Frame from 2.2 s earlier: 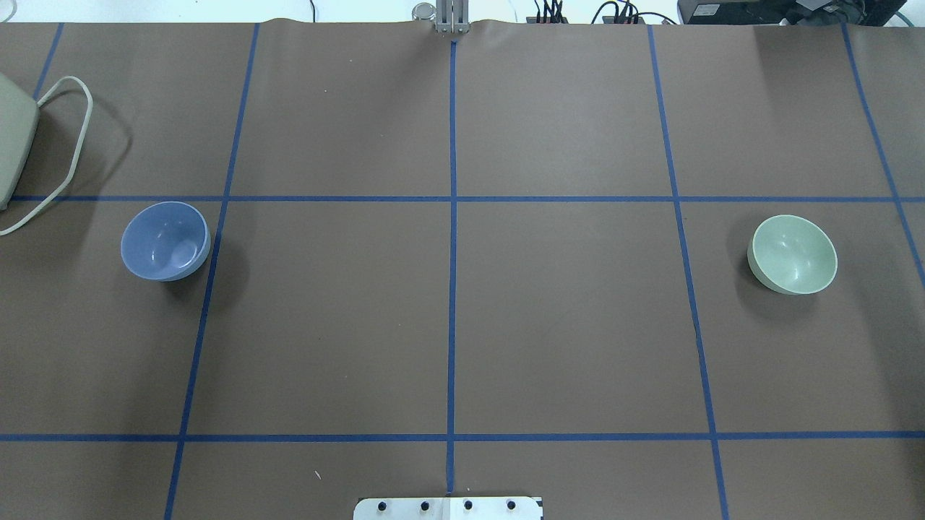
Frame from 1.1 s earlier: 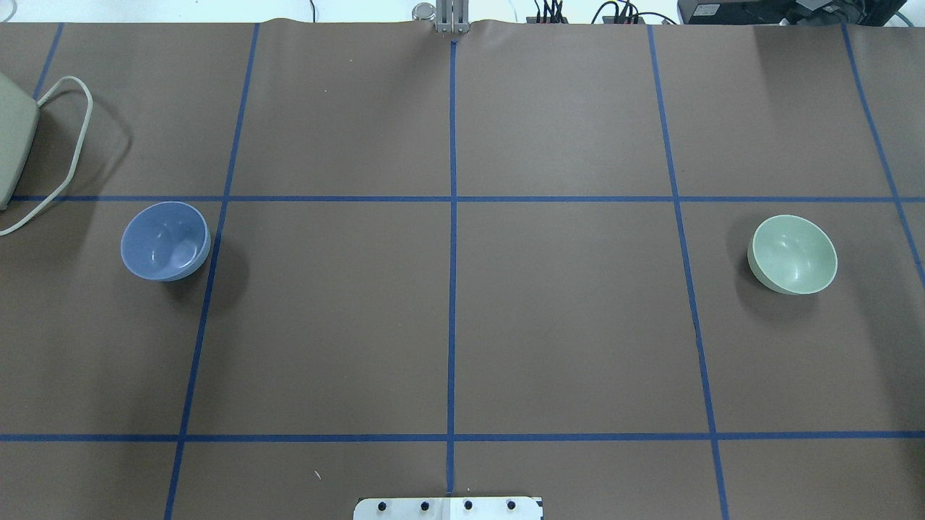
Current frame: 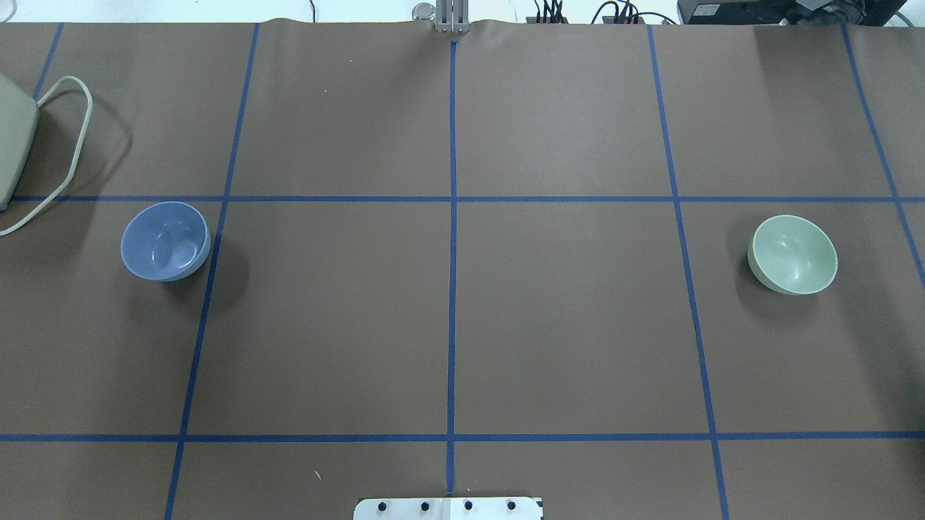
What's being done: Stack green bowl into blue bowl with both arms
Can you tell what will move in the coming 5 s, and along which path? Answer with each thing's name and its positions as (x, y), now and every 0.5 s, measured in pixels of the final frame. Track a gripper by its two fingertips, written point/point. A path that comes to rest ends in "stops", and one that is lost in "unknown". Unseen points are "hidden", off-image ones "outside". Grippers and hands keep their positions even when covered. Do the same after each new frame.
blue bowl: (165, 241) (165, 241) (165, 241) (172, 242) (207, 238) (315, 220) (432, 272) (463, 287) stops
robot's left gripper: outside (48, 216)/(101, 218) (100, 239)/(145, 241) (131, 245)/(145, 247) (163, 236)/(166, 237) (284, 222)/(287, 222) (391, 280)/(394, 280) (422, 289)/(425, 289) (423, 289)/(426, 289) (420, 289)/(424, 288) (403, 282)/(437, 280)

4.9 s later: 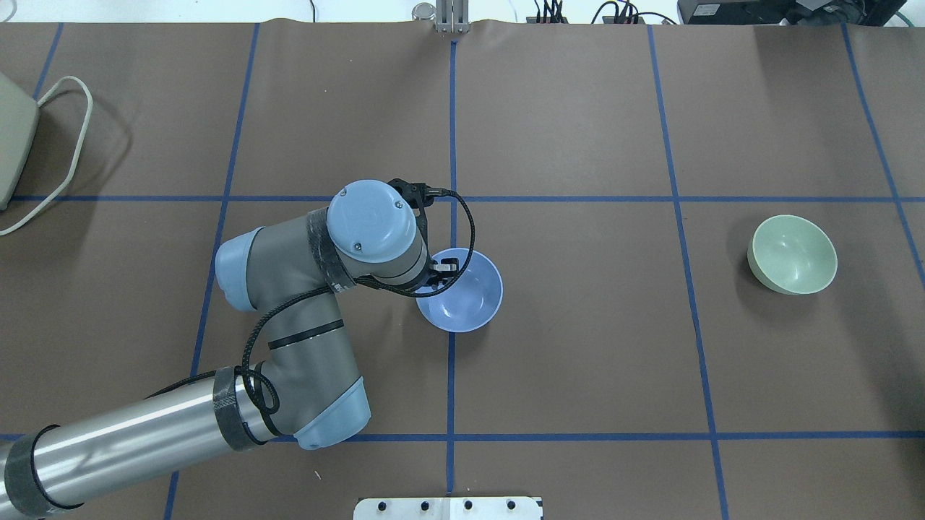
green bowl: (792, 254) (792, 254) (792, 254) (792, 254) (792, 254) (792, 254) (792, 254) (792, 254) (790, 257) (761, 231) (686, 200)
robot's left gripper: (408, 285)/(432, 284) (356, 245)/(414, 241) (167, 175)/(232, 184) outside outside outside stops
robot's right gripper: outside outside outside outside (876, 218)/outside (815, 224)/(867, 215) (816, 240)/(850, 233) (821, 248)/(845, 243) (822, 252)/(829, 250) (817, 241)/(820, 240) (717, 193)/(719, 193)

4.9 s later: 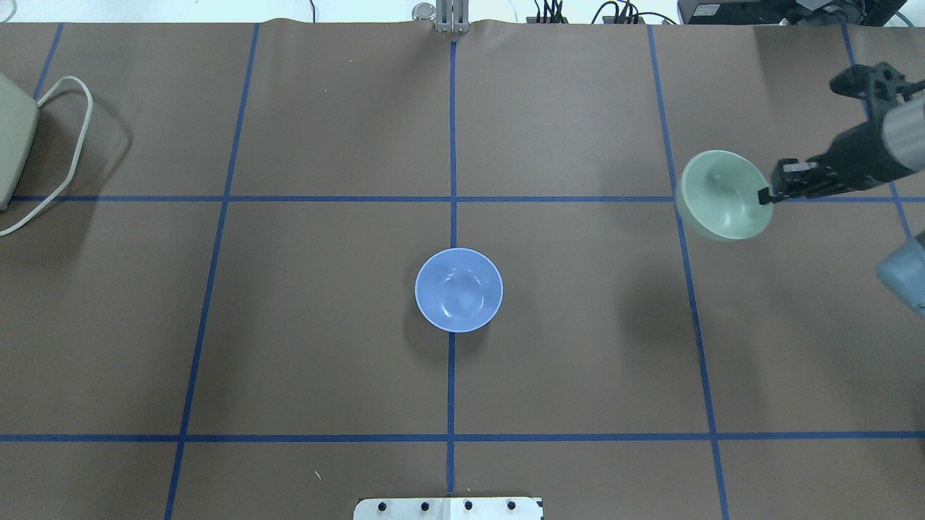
green bowl: (724, 195) (558, 216) (478, 255) (463, 278) (461, 281) stops
robot's right gripper: (759, 200)/(762, 200) (579, 212)/(582, 213) (514, 276)/(517, 277) (504, 293)/(507, 294) (493, 292)/(496, 293) (498, 295)/(501, 295) (497, 295)/(500, 296) (497, 298)/(500, 299) (490, 294)/(505, 298) (483, 242)/(539, 261) (591, 156)/(649, 169)

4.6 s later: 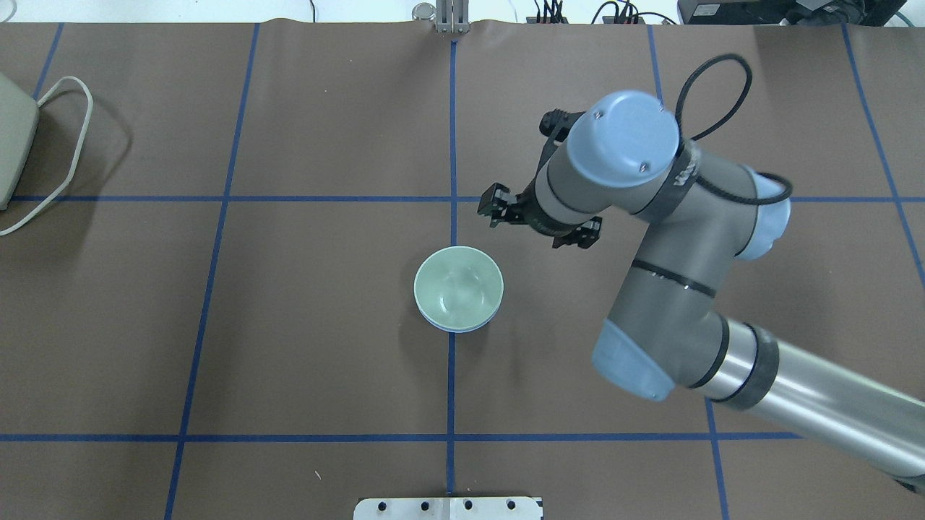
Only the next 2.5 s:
robot's right gripper: (496, 222)/(553, 241) (630, 144)/(689, 154) (837, 159)/(898, 153) outside outside outside

